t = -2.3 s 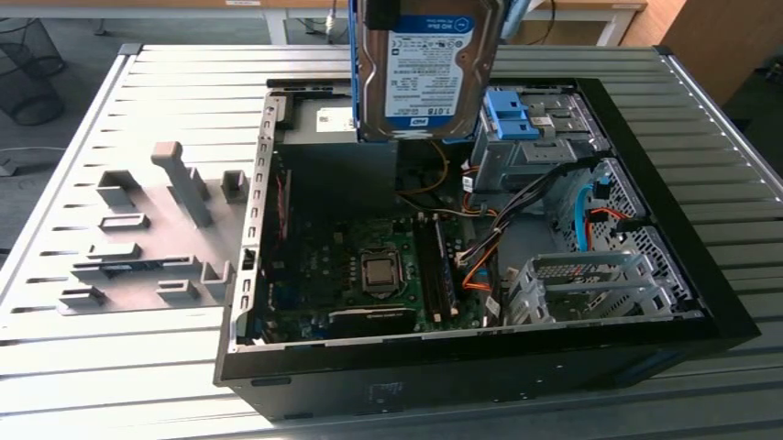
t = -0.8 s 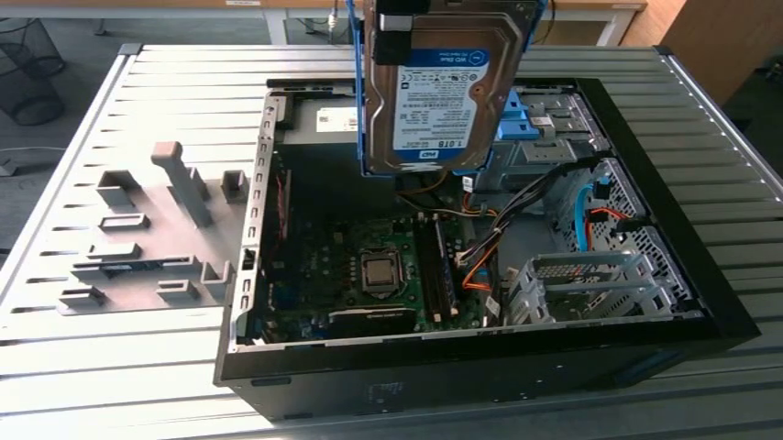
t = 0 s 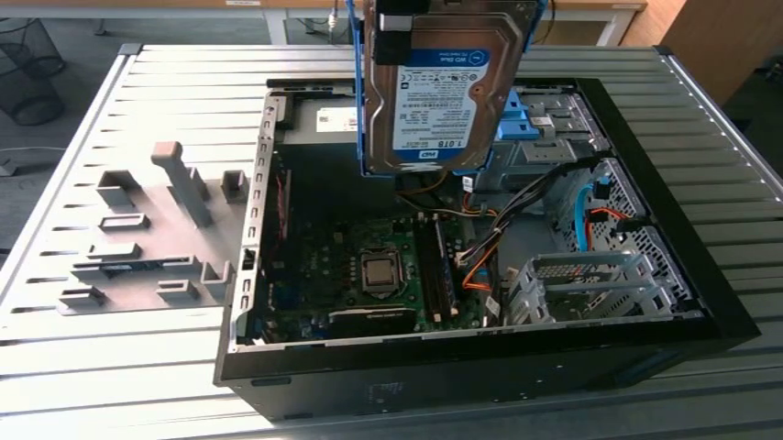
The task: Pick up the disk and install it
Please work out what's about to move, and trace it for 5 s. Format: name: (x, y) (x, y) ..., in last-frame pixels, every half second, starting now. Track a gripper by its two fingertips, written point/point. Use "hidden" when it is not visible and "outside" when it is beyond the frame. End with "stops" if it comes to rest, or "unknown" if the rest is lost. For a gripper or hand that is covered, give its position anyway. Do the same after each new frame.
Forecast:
hard drive in blue caddy: (443, 87) (444, 87) (453, 88) (473, 90) (488, 96) (498, 107) (507, 118) (517, 129) (526, 139) (555, 145) (562, 156)
gripper: (396, 43)/(400, 66) (396, 43)/(400, 66) (403, 44)/(408, 66) (429, 45)/(435, 67) (439, 48)/(445, 70) (442, 60)/(449, 84) (446, 79)/(454, 104) (453, 91)/(461, 118) (477, 97)/(487, 124) (508, 103)/(519, 129) (517, 114)/(528, 141)

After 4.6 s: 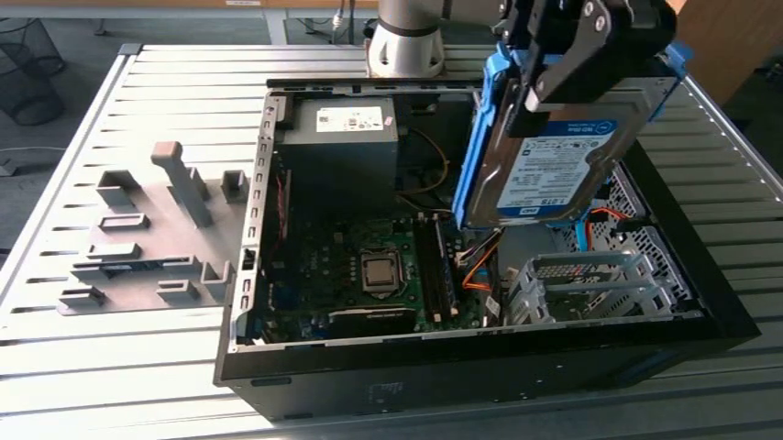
hard drive in blue caddy: (560, 147) (563, 159) (574, 171) (590, 182) (597, 184) (605, 186) (609, 187) (613, 187) (620, 188) (625, 192) (628, 198)
gripper: (512, 104)/(524, 130) (517, 118)/(529, 145) (524, 137)/(536, 165) (550, 143)/(564, 172) (568, 146)/(583, 174) (569, 146)/(583, 175) (569, 146)/(584, 175) (573, 146)/(588, 175) (583, 146)/(598, 175) (583, 151)/(598, 179) (589, 160)/(604, 189)

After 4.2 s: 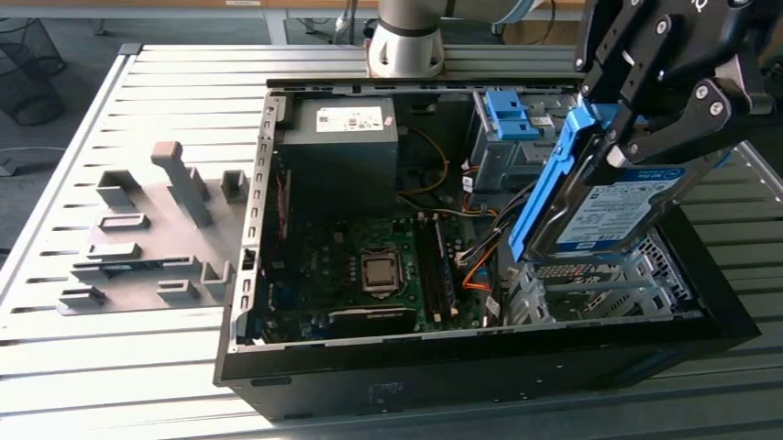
hard drive in blue caddy: (623, 188) (626, 195) (629, 201) (633, 207) (636, 214) (634, 217) (632, 221) (629, 225) stops
gripper: (583, 147)/(599, 175) (582, 155)/(597, 183) (597, 162)/(613, 190) (612, 166)/(628, 193) (612, 172)/(628, 200) (609, 177)/(625, 205) (609, 180)/(624, 208) (606, 184)/(621, 211) stops

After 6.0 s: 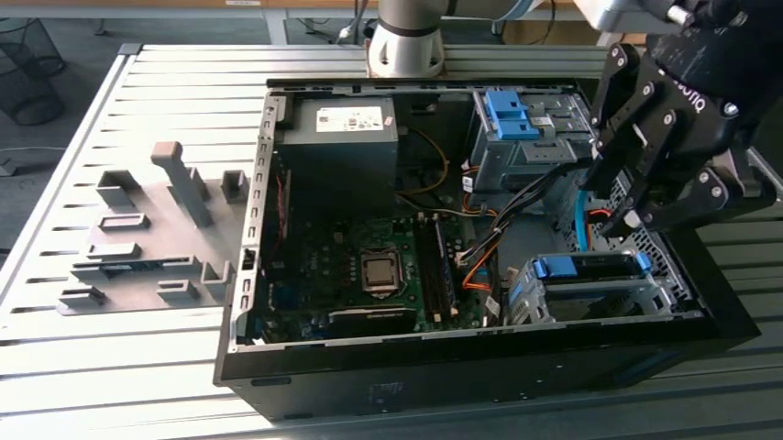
gripper: (598, 187)/(618, 227) (593, 195)/(613, 235) (593, 214)/(602, 233) (594, 229)/(596, 231) (597, 235)/(597, 236) (594, 241)/(594, 242) (589, 246)/(590, 247) (589, 246)/(589, 247) (589, 246)/(589, 247) (589, 247)/(590, 247) (605, 246)/(605, 246)

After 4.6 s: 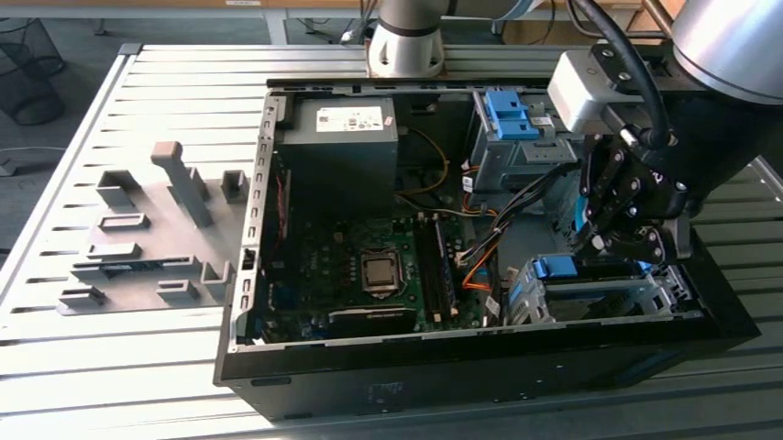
gripper: (590, 247)/(590, 247) (610, 245)/(610, 246) (626, 241)/(626, 242) (626, 232)/(627, 233) (629, 225)/(629, 225) (633, 218)/(636, 225) (632, 217)/(636, 224) (630, 211)/(637, 224) (628, 213)/(636, 226) (628, 217)/(636, 230) (626, 220)/(635, 232)

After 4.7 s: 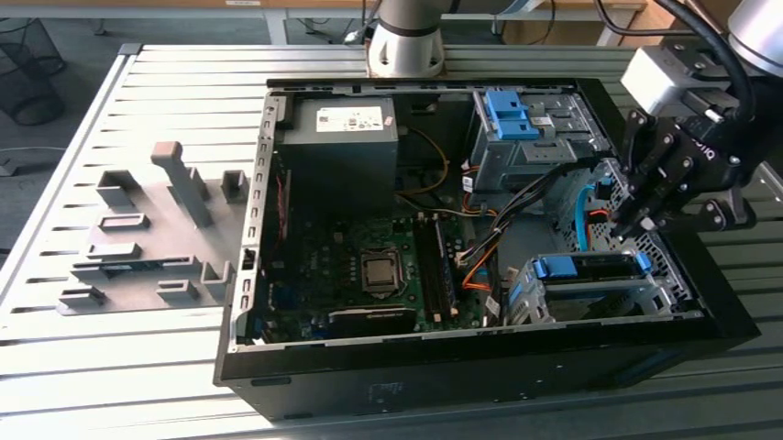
gripper: (627, 218)/(636, 231) (627, 221)/(634, 231) (626, 224)/(629, 229) (618, 225)/(621, 230) (617, 229)/(620, 234) (618, 236)/(621, 241) (617, 236)/(620, 241) (620, 237)/(623, 242) (620, 238)/(623, 243) (620, 241)/(622, 246) (620, 244)/(623, 250)

